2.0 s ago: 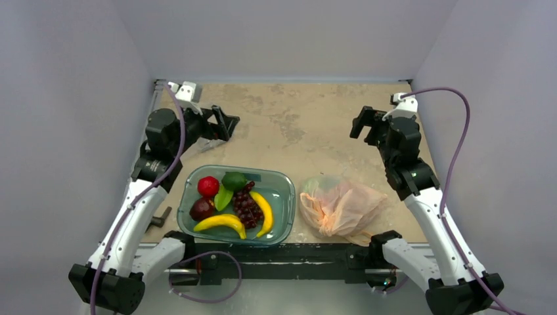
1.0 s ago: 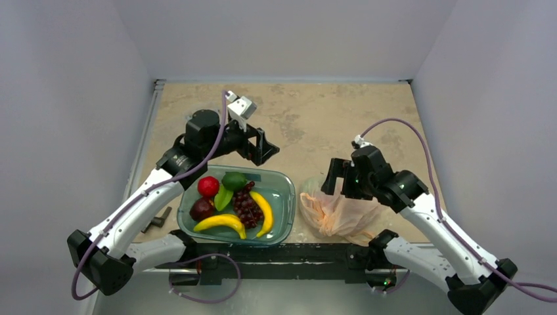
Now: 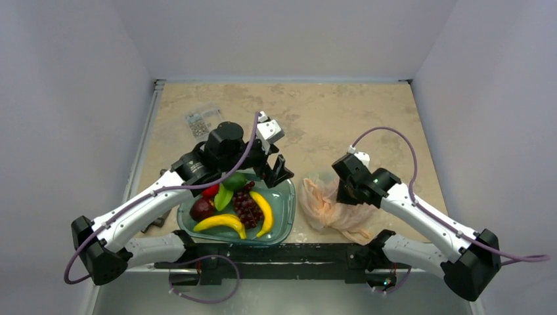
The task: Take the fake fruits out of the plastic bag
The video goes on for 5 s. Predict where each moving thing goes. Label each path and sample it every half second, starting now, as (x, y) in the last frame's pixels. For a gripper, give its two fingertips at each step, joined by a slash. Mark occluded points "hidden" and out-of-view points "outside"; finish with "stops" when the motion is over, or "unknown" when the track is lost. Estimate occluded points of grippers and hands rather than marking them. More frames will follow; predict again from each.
peach plastic bag: (339, 205) (340, 191) (340, 193) (340, 195) (342, 196) (340, 198) (339, 196) (341, 184) (348, 176) (352, 177) (349, 180)
robot's left gripper: (279, 152)/(293, 174) (290, 163)/(302, 186) (309, 182)/(317, 200) (313, 201)/(313, 202) (316, 202)/(316, 202) (320, 196)/(320, 196) (315, 193)/(315, 193) (316, 190)/(316, 190) (321, 186)/(321, 186) (318, 189)/(321, 194) (313, 181)/(326, 201)
robot's right gripper: (340, 199)/(340, 199) (341, 173)/(341, 173) (335, 173)/(335, 173) (336, 173)/(336, 173) (339, 176)/(357, 178) (331, 180)/(350, 181) (340, 191)/(341, 191) (358, 155)/(358, 155) (393, 143)/(393, 143) (381, 142)/(385, 145) (370, 160)/(385, 168)

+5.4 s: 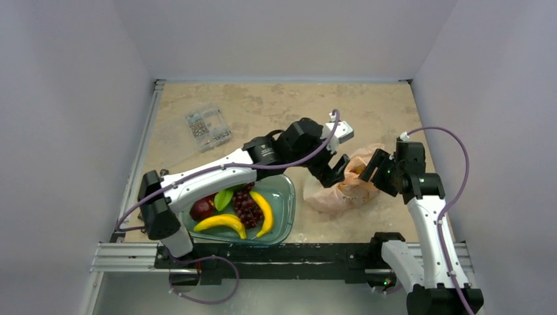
peach plastic bag: (346, 182) (345, 184) (348, 180) (356, 175) (361, 169) (355, 164) (347, 162) (344, 160) (344, 156) stops
robot's left gripper: (328, 159)/(343, 178) (341, 172)/(349, 182) (330, 177)/(330, 177) (324, 184)/(324, 184) (321, 174)/(321, 174) (314, 164)/(314, 164) (310, 141)/(310, 141) (307, 140)/(307, 140) (315, 120)/(315, 120) (305, 110)/(305, 110) (302, 136)/(302, 136)
robot's right gripper: (361, 176)/(375, 184) (358, 171)/(370, 178) (372, 171)/(372, 171) (404, 152)/(404, 152) (398, 130)/(398, 130) (382, 152)/(382, 152) (381, 165)/(381, 165) (380, 163)/(380, 163) (382, 166)/(382, 166) (378, 166)/(378, 166) (385, 170)/(385, 170)

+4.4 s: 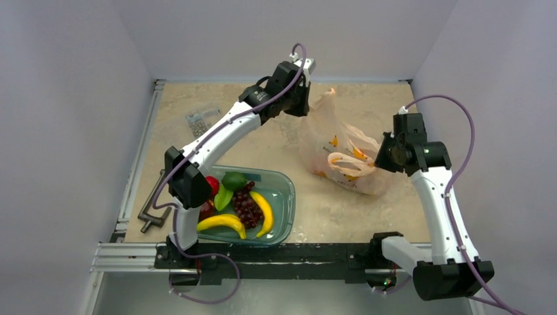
peach plastic bag: (343, 150) (341, 153) (339, 156) (340, 158) (342, 160) (343, 162) (344, 164) (344, 162) (341, 149) (340, 152) (340, 164)
robot's left gripper: (308, 110)/(308, 110) (302, 136)/(302, 136) (308, 124)/(308, 124) (311, 117)/(311, 117) (308, 113)/(308, 113) (306, 135)/(333, 137) (313, 142)/(334, 137) (324, 131)/(324, 131) (313, 116)/(313, 116) (310, 115)/(310, 115) (305, 135)/(305, 135)
robot's right gripper: (377, 164)/(377, 164) (386, 170)/(386, 170) (377, 170)/(377, 170) (374, 169)/(374, 169) (367, 169)/(379, 172) (355, 162)/(382, 167) (358, 170)/(385, 178) (370, 176)/(370, 176) (368, 172)/(368, 172) (373, 174)/(373, 174) (368, 206)/(368, 206)

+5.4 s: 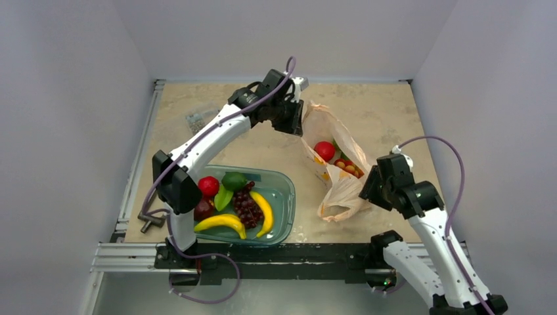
peach plastic bag: (338, 163) (341, 166) (344, 169) (344, 170) (344, 172) (343, 172) (345, 175) (347, 176) (345, 177) (341, 181) (341, 183)
robot's left gripper: (298, 134)/(302, 135) (283, 145)/(298, 148) (311, 169)/(328, 172) (328, 175)/(330, 175) (325, 190)/(325, 190) (321, 186)/(335, 188) (338, 188)/(340, 189) (319, 219)/(319, 219) (316, 204)/(331, 210) (342, 182)/(360, 193) (337, 179)/(353, 188)
robot's right gripper: (361, 193)/(372, 199) (352, 150)/(379, 155) (342, 148)/(367, 149) (342, 148)/(361, 152) (369, 138)/(369, 138) (345, 154)/(370, 157) (356, 170)/(361, 171) (376, 148)/(376, 148) (357, 163)/(383, 172) (363, 197)/(371, 201) (363, 200)/(363, 200)

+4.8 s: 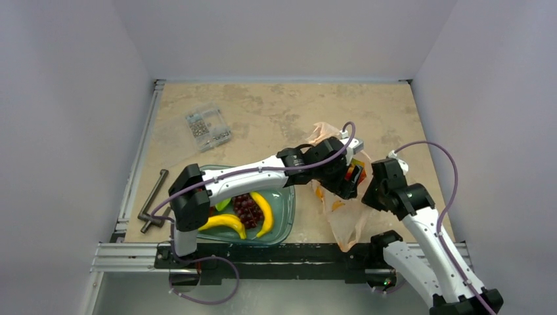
red and yellow lychee bunch: (344, 176) (343, 176) (343, 175) (343, 176) (342, 178) (342, 178) (341, 177) (335, 173) (335, 171) (323, 173) (285, 184)
robot's left gripper: (339, 184)/(355, 194) (331, 169)/(345, 175) (333, 173)/(342, 177) (338, 175)/(338, 175) (338, 167)/(342, 169) (330, 179)/(342, 185) (334, 181)/(341, 185) (334, 171)/(341, 175) (337, 160)/(345, 164) (337, 154)/(343, 158) (269, 174)/(276, 178)

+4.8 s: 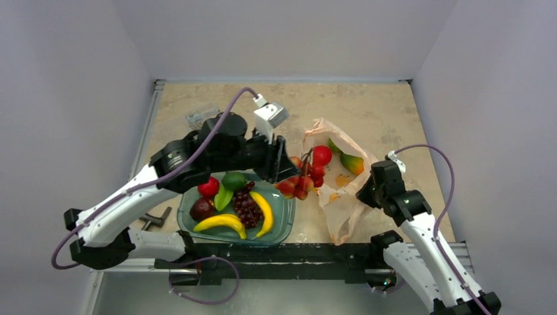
red and yellow lychee bunch: (299, 178) (258, 197) (261, 197) (264, 200) stops
robot's left gripper: (293, 165)/(300, 170) (259, 187)/(267, 191) (263, 186)/(272, 188) (261, 198)/(269, 201) (266, 190)/(273, 192) (267, 191)/(275, 192) (260, 188)/(275, 189) (266, 185)/(281, 188) (331, 187)/(340, 191) (334, 181)/(341, 182) (327, 182)/(335, 184)
robot's right gripper: (358, 194)/(358, 194) (358, 194)/(358, 194) (358, 193)/(358, 193) (358, 193)/(358, 193) (358, 193)/(358, 193) (357, 192)/(357, 192) (357, 192)/(357, 192) (351, 194)/(351, 194) (349, 197)/(349, 197) (345, 212)/(345, 212) (339, 198)/(345, 203)

